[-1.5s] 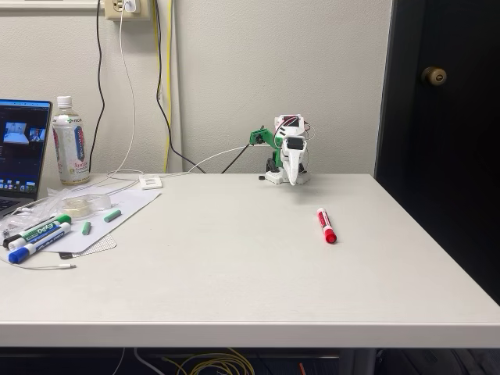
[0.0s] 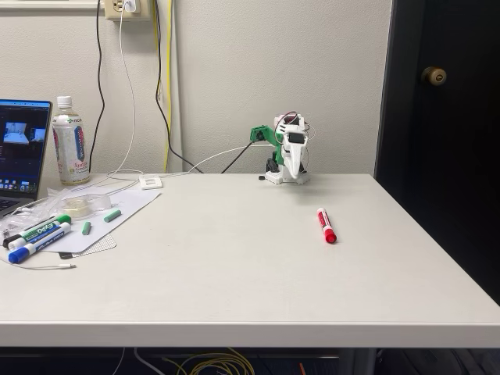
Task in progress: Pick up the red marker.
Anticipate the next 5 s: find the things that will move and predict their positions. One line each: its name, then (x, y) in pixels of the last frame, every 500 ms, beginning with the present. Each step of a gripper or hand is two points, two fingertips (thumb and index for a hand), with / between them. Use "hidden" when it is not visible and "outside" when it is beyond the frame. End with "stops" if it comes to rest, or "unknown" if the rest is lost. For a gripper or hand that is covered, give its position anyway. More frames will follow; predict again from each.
white robot gripper: (295, 178)/(295, 176) (303, 174)/(302, 173) (312, 170)/(309, 170) (309, 179)/(314, 178) (307, 188)/(318, 187) (305, 197)/(322, 195) (306, 206)/(324, 204) (308, 215)/(327, 212) (310, 223)/(330, 220) (315, 226)/(333, 222) (320, 226)/(333, 221)

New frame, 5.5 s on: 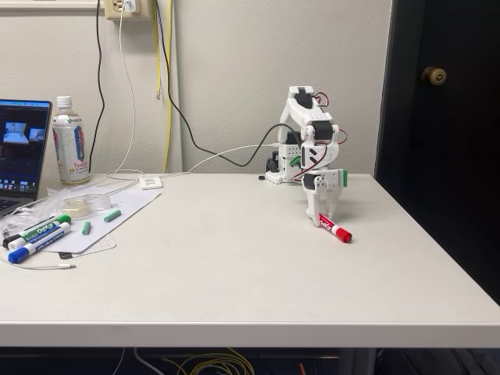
red marker: (330, 226) (321, 214) (315, 181) (298, 154) (295, 130) (300, 121) (300, 129) (299, 141) (298, 142) (317, 142) (337, 138)
white robot gripper: (317, 226)/(329, 221) (309, 213)/(320, 209) (302, 181)/(312, 179) (287, 151)/(291, 155) (285, 124)/(286, 133) (291, 115)/(290, 123) (291, 123)/(290, 131) (291, 134)/(290, 141) (291, 136)/(290, 143) (296, 136)/(294, 142) (295, 137)/(294, 141)
human hand: outside outside outside outside outside outside outside (414, 105)/(419, 133) (334, 138)/(340, 138) (323, 146)/(320, 145) (342, 137)/(341, 132)

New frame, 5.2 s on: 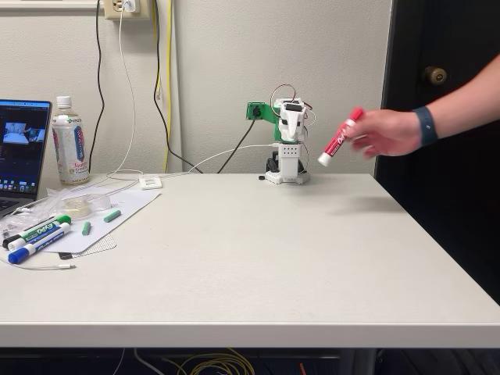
red marker: (341, 137) (278, 181) (227, 218) (223, 221) stops
white robot gripper: (292, 138)/(291, 141) (291, 143)/(291, 145) (290, 147)/(290, 149) (289, 152)/(289, 153) (286, 155)/(286, 155) (284, 155)/(285, 155) (280, 159)/(281, 158) (251, 160)/(253, 158) (240, 172)/(242, 169) (236, 187)/(237, 184) (236, 193)/(238, 189)
human hand: (347, 133)/(349, 120) (280, 180)/(281, 171) (227, 219)/(225, 211) (228, 223)/(223, 213) (227, 223)/(223, 215) (265, 216)/(253, 203) outside outside outside outside outside

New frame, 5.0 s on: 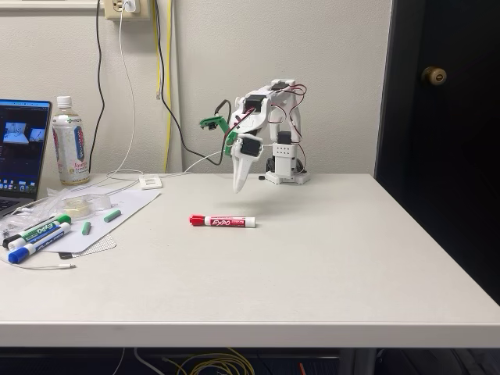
red marker: (223, 221) (223, 221) (223, 221) (223, 220) (223, 219) (224, 219) (231, 209) (261, 215) (270, 210) (272, 203) (272, 201)
white robot gripper: (236, 193)/(238, 189) (234, 202)/(237, 197) (233, 213)/(235, 208) (233, 220)/(236, 213) (234, 225)/(236, 217) (235, 224)/(237, 217) (240, 210)/(242, 204) (246, 201)/(247, 197) (247, 201)/(249, 196) (253, 191)/(254, 187) (256, 191)/(258, 187)

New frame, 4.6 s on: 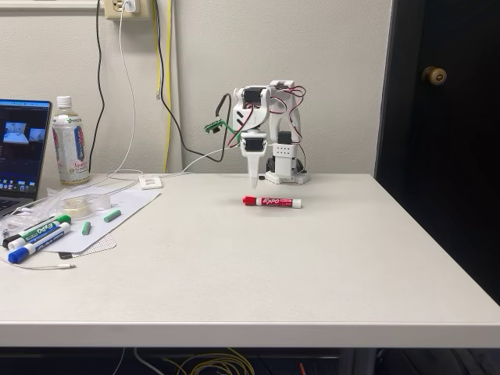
red marker: (272, 202) (273, 201) (272, 204) (271, 206) (271, 206) (271, 205) (271, 204) (272, 204) (273, 204) (276, 193) (284, 167)
white robot gripper: (254, 189)/(255, 185) (257, 191)/(259, 187) (267, 196)/(268, 191) (273, 200)/(274, 194) (273, 205)/(274, 198) (273, 209)/(274, 201) (273, 211)/(274, 203) (274, 210)/(275, 202) (274, 210)/(275, 202) (277, 198)/(277, 192) (284, 170)/(284, 166)

